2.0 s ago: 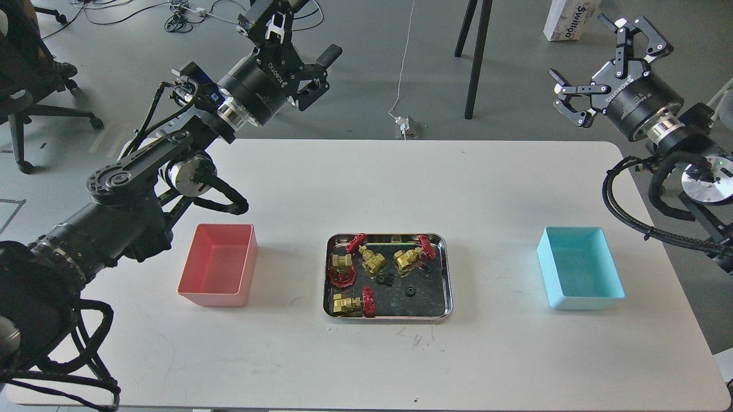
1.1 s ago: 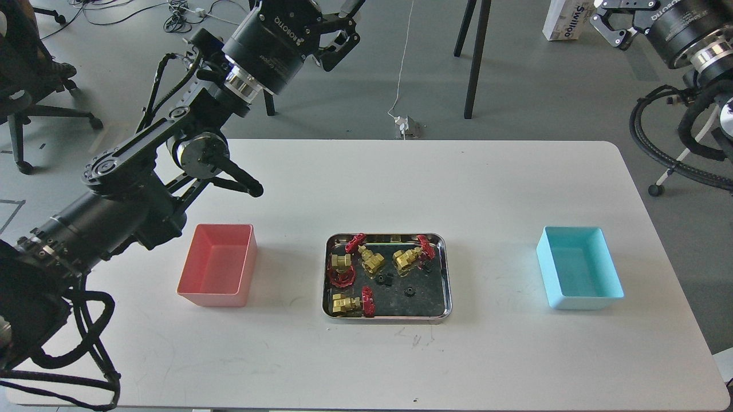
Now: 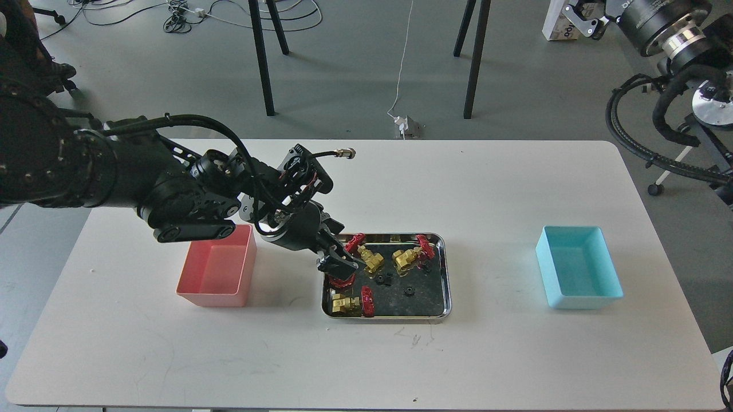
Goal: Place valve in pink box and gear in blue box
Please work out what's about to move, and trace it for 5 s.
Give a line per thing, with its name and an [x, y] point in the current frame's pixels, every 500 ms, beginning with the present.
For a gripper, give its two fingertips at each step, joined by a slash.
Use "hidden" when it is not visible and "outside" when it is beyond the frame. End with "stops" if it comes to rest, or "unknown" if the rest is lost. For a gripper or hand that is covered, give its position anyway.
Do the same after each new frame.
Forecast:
brass valve with red handwheel: [341, 271] [341, 271] [341, 271] [345, 267] [350, 262] [351, 247] [301, 203] [227, 211] [215, 234] [228, 247] [221, 257]
robot's left gripper: [353, 266]/[331, 233] [345, 274]/[324, 247] [339, 273]/[324, 253] [335, 270]/[326, 258] [342, 270]/[336, 260] [343, 244]/[338, 238] [292, 200]/[286, 196] [208, 210]/[202, 207] [197, 231]/[190, 229] [215, 240]/[208, 238] [208, 255]/[201, 253]
robot's right gripper: outside outside outside outside/[565, 0] outside/[567, 5] outside/[568, 4] outside outside outside outside outside

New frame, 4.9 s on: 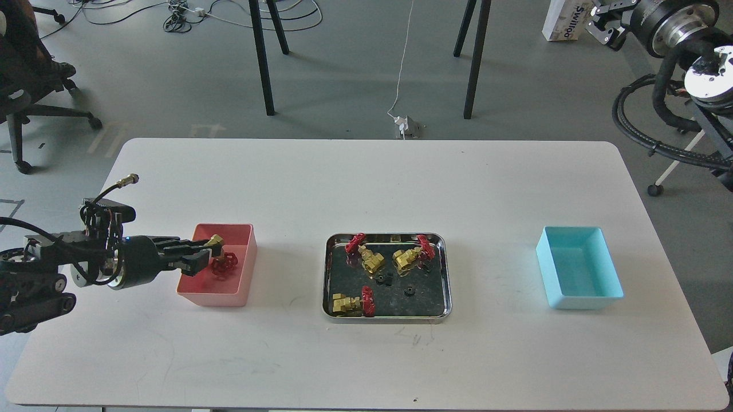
robot's left gripper: [207, 254]/[200, 252] [213, 261]/[197, 256] [229, 194]/[204, 193] [312, 10]/[329, 57] [405, 22]/[423, 70] [412, 45]/[429, 91] [404, 64]/[421, 108] stops
robot's right gripper: outside outside outside/[574, 5] [440, 77]/[467, 109] [411, 260]/[444, 233] [413, 288]/[435, 262] [406, 292]/[425, 271] [395, 299]/[413, 280] [392, 300]/[409, 282] [397, 298]/[412, 283] [397, 295]/[408, 284]

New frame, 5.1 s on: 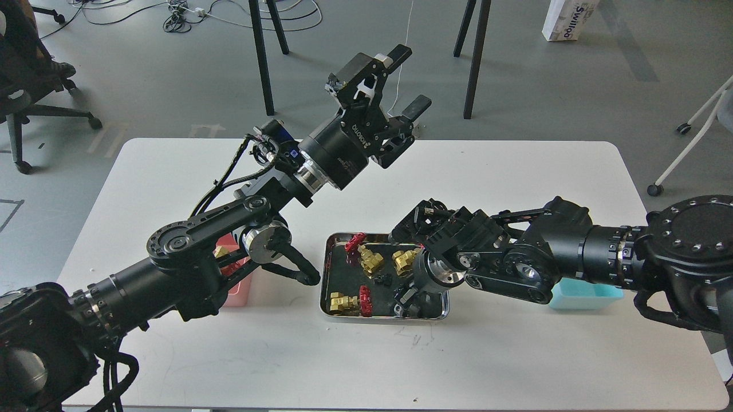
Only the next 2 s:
small black gear: hidden hidden [411, 267] [503, 233] [576, 250]
robot's right gripper: [397, 294]/[407, 284] [397, 293]/[402, 288] [413, 251]/[417, 247] [570, 198]/[575, 196] [576, 254]/[613, 245]

